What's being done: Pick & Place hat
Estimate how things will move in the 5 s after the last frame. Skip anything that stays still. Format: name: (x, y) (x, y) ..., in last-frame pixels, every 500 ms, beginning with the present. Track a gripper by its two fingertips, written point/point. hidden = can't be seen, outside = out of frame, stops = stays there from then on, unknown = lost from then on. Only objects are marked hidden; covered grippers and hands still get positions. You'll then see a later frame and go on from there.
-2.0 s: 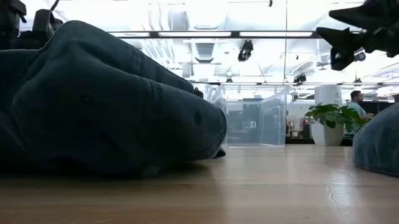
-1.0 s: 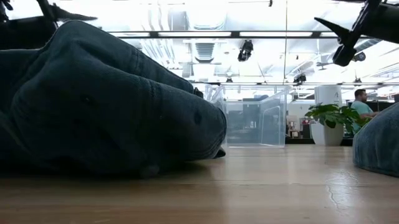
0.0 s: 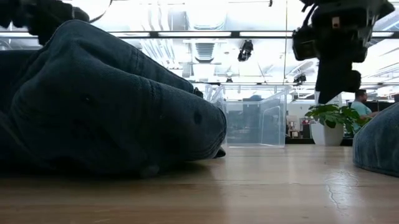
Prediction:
olive green cap: hidden hidden hidden hidden (140, 14) (157, 18) (181, 25) (189, 34) (205, 39) (215, 36) (207, 27)
blue denim cap: (100, 105) (100, 105) (100, 105) (95, 104) stops
robot's left gripper: (89, 57)/(89, 53) (120, 88)/(121, 86) (121, 97)/(126, 90) (114, 107)/(114, 107) outside (174, 7)/(174, 8) (200, 12)/(200, 12) (202, 8)/(203, 10) (139, 6)/(145, 4) (135, 31)/(142, 28) (194, 32)/(201, 27)
robot's right gripper: (319, 94)/(321, 104) (316, 99)/(317, 109) (318, 102)/(318, 111) (305, 93)/(305, 104) (230, 13)/(232, 28) (222, 9)/(225, 26) (223, 12)/(226, 27) (227, 29)/(227, 29) (246, 39)/(246, 39) (260, 25)/(260, 26) (246, 19)/(246, 20)

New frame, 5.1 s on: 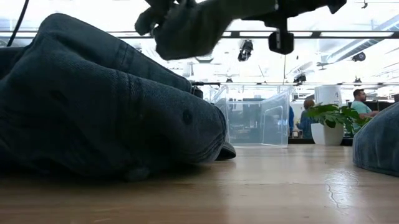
olive green cap: (204, 25) (200, 20) (195, 22) (194, 24) (195, 23) (196, 22) (199, 25) (198, 30) (203, 34) (234, 53) (244, 79)
robot's left gripper: (199, 35)/(206, 30) (204, 40)/(209, 36) (177, 11)/(181, 4) (145, 31)/(147, 25) (190, 31)/(194, 27) (200, 17)/(204, 11) (161, 37)/(165, 32) (166, 43)/(170, 41) (166, 20)/(170, 17) (168, 5)/(172, 1) (169, 11)/(173, 10)
robot's right gripper: (240, 16)/(240, 16) outside/(228, 0) (235, 10)/(235, 10) (236, 14)/(236, 15) (231, 13)/(232, 13) (233, 12)/(233, 12) (231, 17)/(231, 17) (223, 16)/(223, 16) (228, 30)/(229, 30) (268, 36)/(268, 36) (275, 57)/(276, 57)

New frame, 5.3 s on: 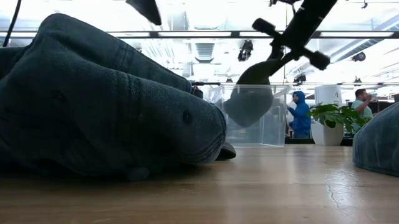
olive green cap: (251, 95) (248, 100) (249, 103) (249, 98) (249, 96) (246, 111) (243, 122) (248, 122) (254, 123) (260, 123) (263, 122)
clear plastic bin: (247, 116) (246, 116) (245, 116) (247, 114) (249, 113) (249, 113) (249, 113) (253, 112) (257, 112) (263, 112) (267, 113)
robot's left gripper: (156, 24)/(159, 25) (157, 36)/(157, 37) (162, 35)/(161, 37) (162, 40)/(161, 42) (167, 35)/(167, 36) (170, 31)/(172, 31) (170, 50)/(174, 48) (146, 52)/(150, 50) (126, 51)/(129, 50) (122, 46)/(124, 45) (122, 48)/(123, 46)
robot's right gripper: (268, 76)/(268, 76) (262, 85)/(262, 85) (252, 79)/(261, 85) (249, 65)/(261, 75) (274, 33)/(276, 49) (272, 57)/(268, 54) (235, 69)/(238, 72) (214, 77)/(222, 81) (216, 92)/(226, 94) (240, 89)/(245, 88) (240, 83)/(243, 83)

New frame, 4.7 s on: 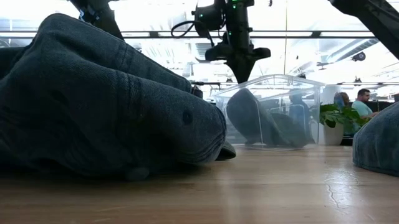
olive green cap: (263, 122) (263, 122) (259, 118) (255, 108) (257, 96) (266, 111) (271, 111) (276, 112) (277, 111) (267, 108) (258, 105)
clear plastic bin: (267, 113) (267, 113) (264, 112) (261, 111) (260, 111) (261, 109) (264, 108) (268, 108) (269, 106) (263, 102) (258, 99)
robot's left gripper: (122, 46)/(124, 44) (125, 47)/(127, 46) (125, 47)/(127, 46) (125, 47)/(127, 46) (134, 38)/(137, 37) (136, 38)/(138, 38) (140, 35)/(142, 34) (143, 34)/(146, 32) (149, 41)/(151, 40) (150, 45)/(153, 44) (149, 45)/(153, 43)
robot's right gripper: (243, 88)/(243, 88) (238, 87)/(246, 87) (251, 103)/(255, 102) (261, 69)/(261, 69) (271, 72)/(271, 72) (290, 85)/(292, 85) (298, 76)/(308, 78) (317, 62)/(326, 63) (310, 73)/(322, 74) (311, 83)/(322, 85) (293, 84)/(294, 84)

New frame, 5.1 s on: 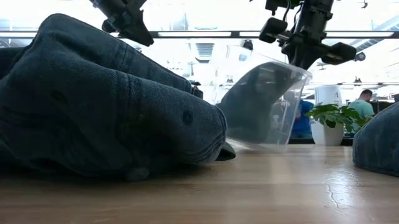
olive green cap: (257, 105) (264, 103) (268, 106) (268, 106) (268, 106) (268, 106) (270, 106) (276, 108) (277, 108) (284, 107) (292, 108)
clear plastic bin: (257, 98) (265, 96) (271, 99) (271, 99) (271, 99) (270, 99) (272, 100) (278, 102) (281, 102) (293, 101) (307, 97)
robot's left gripper: (149, 45)/(153, 44) (149, 45)/(152, 44) (150, 45)/(153, 44) (171, 54)/(173, 50) (185, 70)/(188, 65) (203, 91)/(208, 85) (212, 93)/(217, 86) (212, 93)/(217, 86) (217, 89)/(222, 81) (228, 98)/(234, 90) (236, 98)/(242, 91)
robot's right gripper: (294, 82)/(295, 83) (303, 73)/(306, 74) (308, 50)/(319, 57) (295, 59)/(294, 63) (307, 45)/(297, 48) (326, 57)/(309, 58) (308, 61)/(292, 61) (317, 55)/(302, 56) (319, 70)/(304, 71) (311, 55)/(311, 55) (292, 55)/(292, 55)

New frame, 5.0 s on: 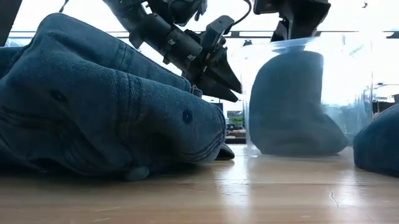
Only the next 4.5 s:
olive green cap: (292, 108) (299, 105) (301, 106) (302, 108) (301, 105) (297, 100) (294, 94) (289, 96) (284, 102) (281, 105)
clear plastic bin: (307, 97) (305, 92) (307, 92) (309, 92) (310, 91) (305, 88) (299, 85) (295, 89) (290, 96) (287, 101)
blue denim cap: (381, 142) (391, 151) (391, 151) (394, 151) stops
robot's left gripper: (236, 98)/(242, 91) (235, 99)/(240, 93) (200, 88)/(204, 81) (231, 101)/(240, 92) (262, 64)/(273, 49) (342, 75)/(361, 63) (328, 61)/(345, 51) (318, 63)/(335, 55) (282, 73)/(295, 70) (195, 64)/(201, 66)
robot's right gripper: (292, 55)/(292, 55) (293, 42)/(292, 46) (288, 47)/(286, 56) (295, 65)/(295, 65) (280, 69)/(280, 70) (284, 64)/(284, 65) (278, 42)/(283, 52) (292, 25)/(296, 39) (344, 37)/(349, 44) (366, 58)/(376, 64)

